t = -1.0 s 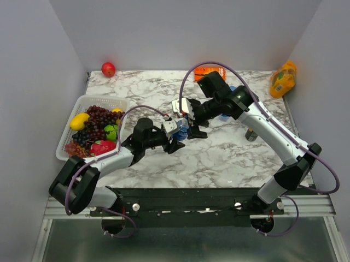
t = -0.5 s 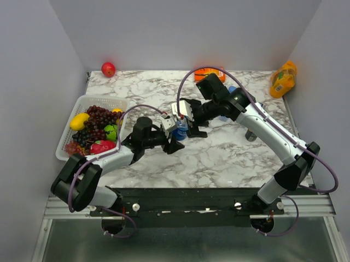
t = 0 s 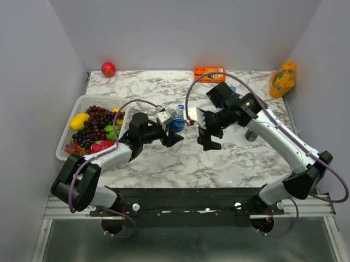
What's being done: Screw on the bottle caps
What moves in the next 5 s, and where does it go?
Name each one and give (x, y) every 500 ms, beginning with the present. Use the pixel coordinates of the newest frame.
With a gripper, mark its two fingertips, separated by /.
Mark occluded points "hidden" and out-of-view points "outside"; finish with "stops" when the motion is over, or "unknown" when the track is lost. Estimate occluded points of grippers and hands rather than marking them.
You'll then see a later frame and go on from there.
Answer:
clear water bottle with blue label: (177, 125) (181, 129) (180, 135) (179, 134) (175, 127) (176, 129) (178, 133) (178, 134) (175, 130) (179, 131) (179, 131)
robot's left gripper: (179, 129)/(184, 137) (180, 134)/(183, 143) (179, 136)/(181, 146) (181, 137)/(184, 146) (177, 132)/(180, 141) (176, 132)/(177, 142) (177, 136)/(178, 146) (177, 136)/(178, 147) (170, 130)/(175, 140) (176, 132)/(180, 143) (178, 131)/(181, 142)
robot's right gripper: (204, 148)/(202, 129) (193, 124)/(190, 103) (196, 142)/(185, 122) (193, 138)/(185, 118) (204, 143)/(200, 124) (195, 133)/(187, 113) (193, 134)/(186, 121) (190, 131)/(187, 125) (182, 118)/(185, 113) (192, 130)/(187, 114) (189, 128)/(187, 120)

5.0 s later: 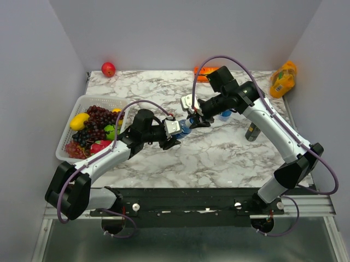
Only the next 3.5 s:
clear water bottle with blue label: (179, 131) (180, 130) (181, 128) (185, 130) (216, 133) stops
robot's left gripper: (178, 131)/(181, 142) (178, 131)/(181, 142) (179, 129)/(183, 139) (177, 124)/(185, 140) (176, 127)/(184, 142) (176, 127)/(184, 142) (176, 128)/(184, 143) (175, 117)/(186, 130)
robot's right gripper: (189, 128)/(187, 120) (190, 127)/(188, 118) (189, 121)/(189, 115) (195, 123)/(196, 118) (221, 124)/(223, 119) (220, 123)/(222, 118) (219, 124)/(223, 115) (210, 104)/(221, 89)

